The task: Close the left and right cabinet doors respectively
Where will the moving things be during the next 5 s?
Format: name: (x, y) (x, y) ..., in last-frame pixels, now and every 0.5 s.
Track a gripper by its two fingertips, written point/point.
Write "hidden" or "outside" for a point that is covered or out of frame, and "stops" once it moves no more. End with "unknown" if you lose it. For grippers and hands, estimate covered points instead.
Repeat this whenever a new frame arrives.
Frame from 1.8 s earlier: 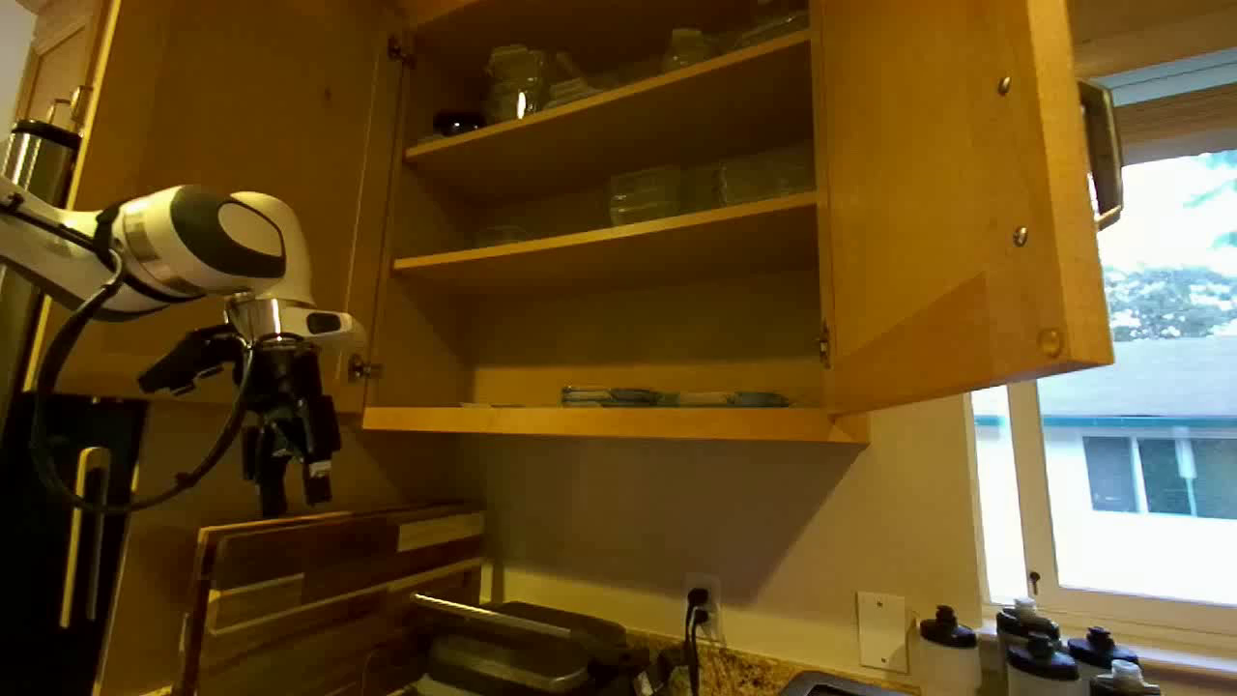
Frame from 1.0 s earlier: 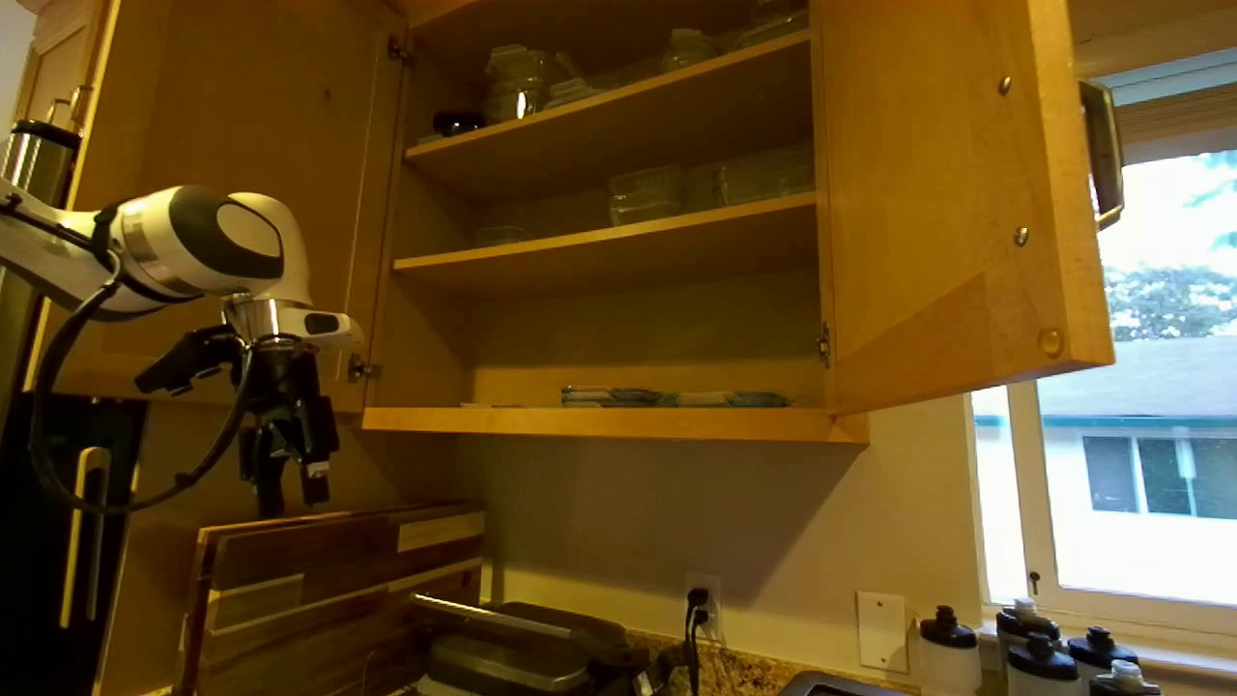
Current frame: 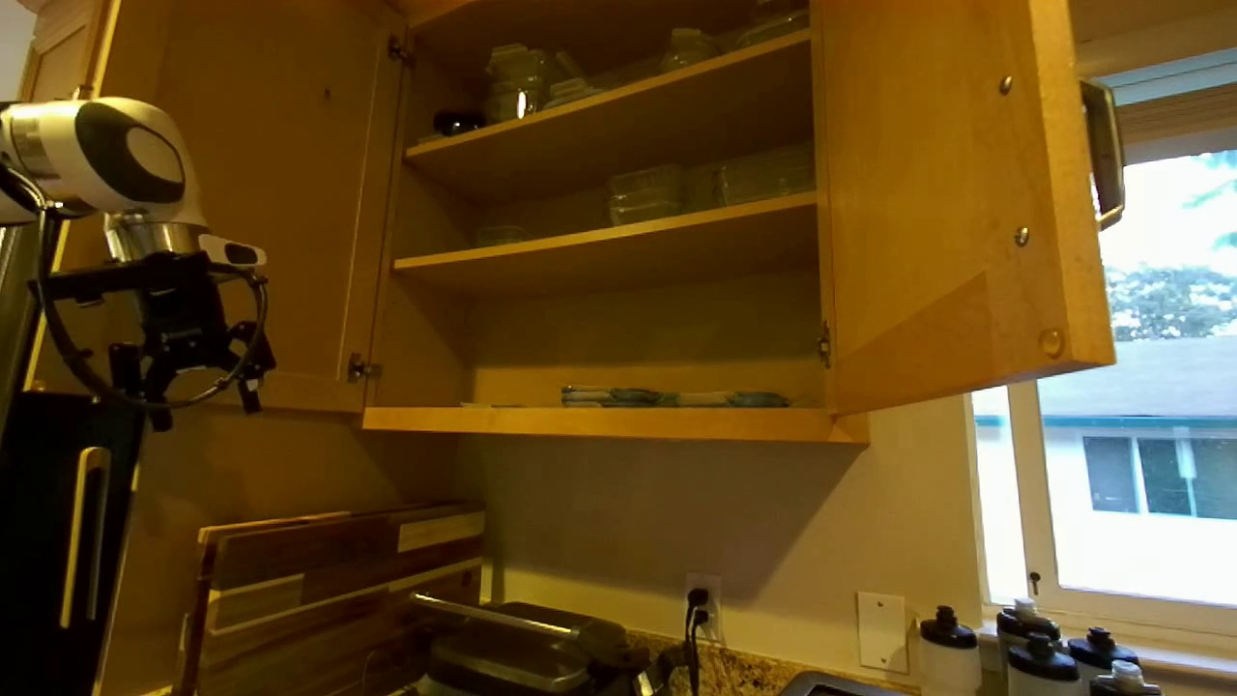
gripper: (251, 411)/(169, 427) (238, 371)/(151, 379) (186, 367)/(91, 360) (138, 365)/(39, 346) (121, 366)/(25, 346) (107, 374)/(10, 355) (102, 363)/(5, 345) (112, 356)/(17, 343) (130, 349)/(40, 342) (139, 347)/(50, 340) (170, 345)/(80, 338)

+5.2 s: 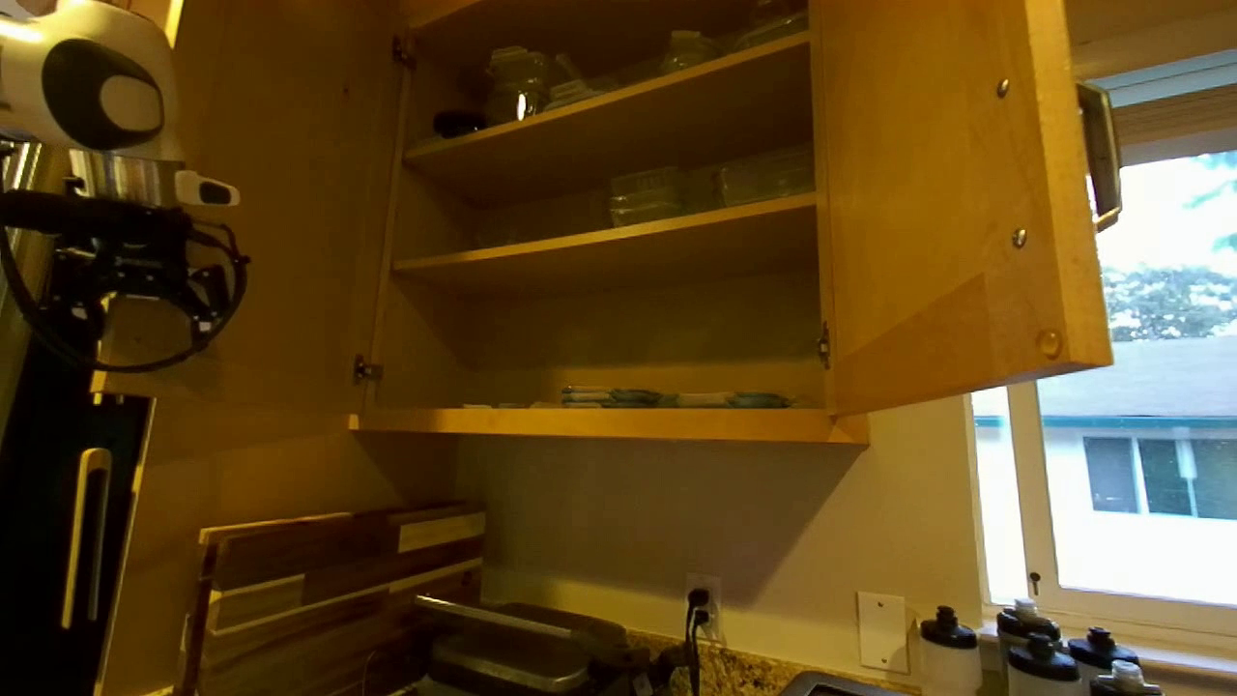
wooden cabinet door with metal handle: (265, 166) (323, 160) (390, 160) (414, 167) (424, 171) (432, 175) (438, 179) (444, 183) (451, 189) (456, 193) (461, 197)
gripper: (198, 345)/(109, 338) (314, 345)/(230, 343) (438, 334)/(371, 350) (463, 341)/(405, 369) (420, 380)/(358, 407) (376, 421)/(313, 432) (381, 394)/(351, 397) (437, 367)/(435, 368) (475, 357)/(473, 358) (496, 356)/(494, 357) (491, 368)/(476, 372)

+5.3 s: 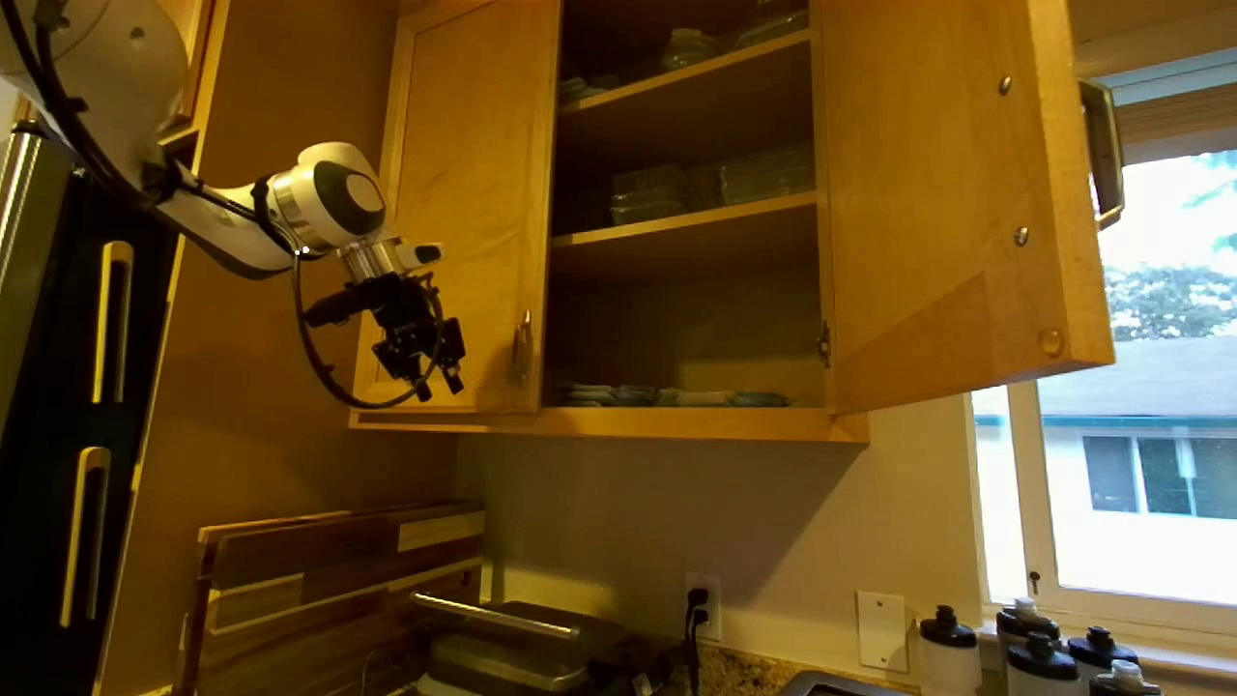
gripper: (456, 391)/(428, 399) (399, 431)/(352, 443) (385, 464)/(345, 465) (378, 470)/(341, 470) (405, 468)/(364, 469) (498, 453)/(444, 451) (607, 462)/(536, 455) (691, 473)/(608, 467) (691, 473)/(609, 467) (783, 458)/(672, 458) (884, 448)/(728, 454)

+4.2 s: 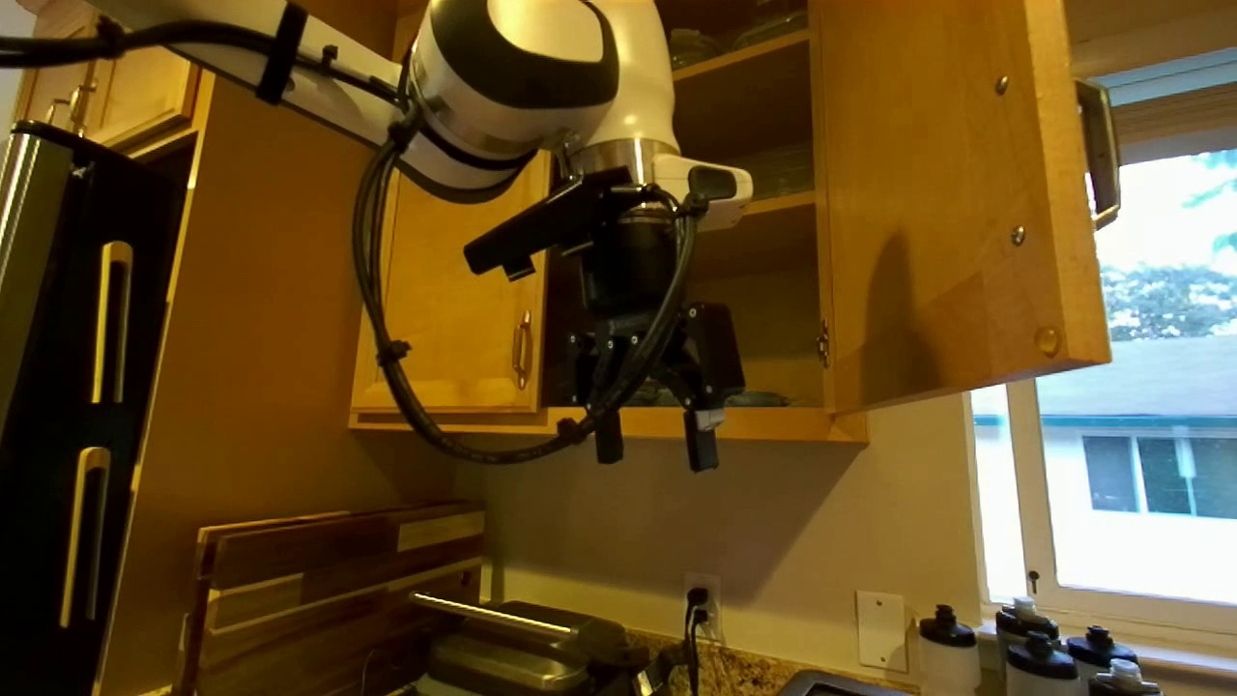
wooden cabinet door with metal handle: (947, 139) (947, 139) (947, 139) (947, 139) (947, 139) (938, 136) (858, 122) (768, 129) (677, 140) (663, 147) (668, 154)
gripper: (703, 472)/(616, 466) (841, 459)/(707, 461) (942, 409)/(768, 432) (1125, 311)/(888, 382) (1164, 286)/(931, 369) (1129, 302)/(911, 379) (951, 318)/(769, 396) (726, 305)/(586, 378) (563, 316)/(456, 369) (512, 350)/(426, 390) (560, 374)/(469, 412)

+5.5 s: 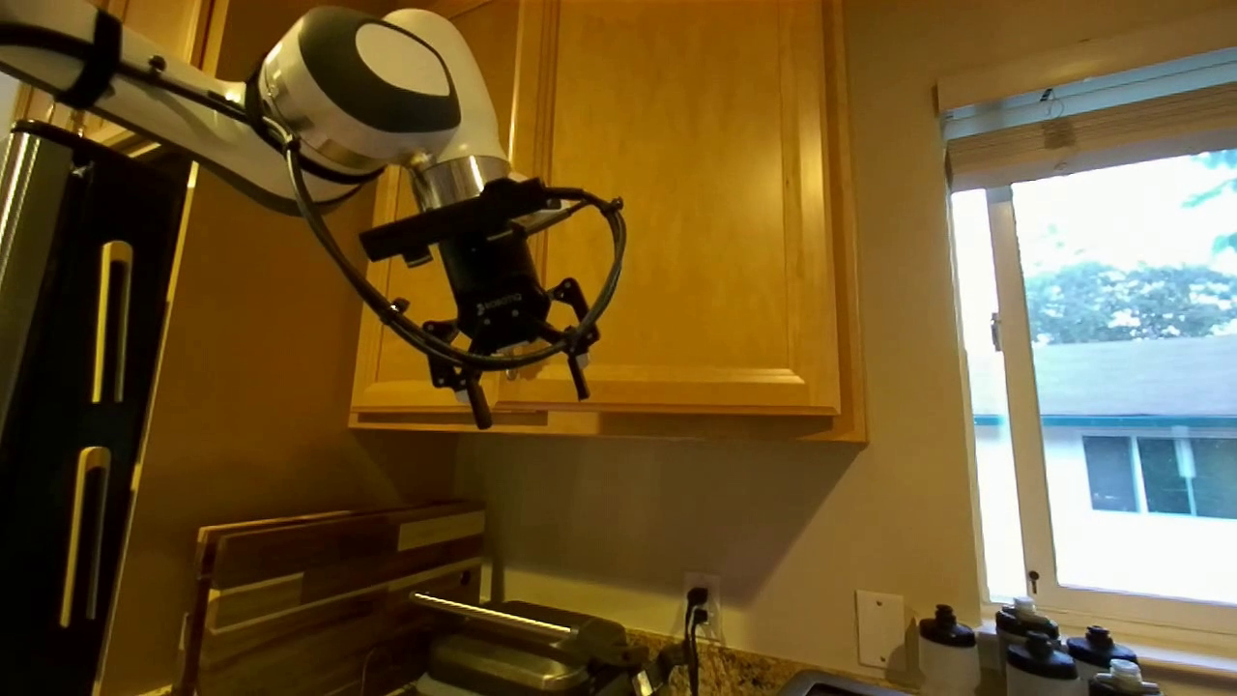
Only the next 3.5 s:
gripper: (582, 400)/(492, 428) (567, 397)/(482, 419) (559, 349)/(514, 360) (573, 333)/(565, 336) (566, 326)/(561, 328) (565, 329)/(559, 330) (562, 370)/(524, 377) (518, 444)/(440, 440)

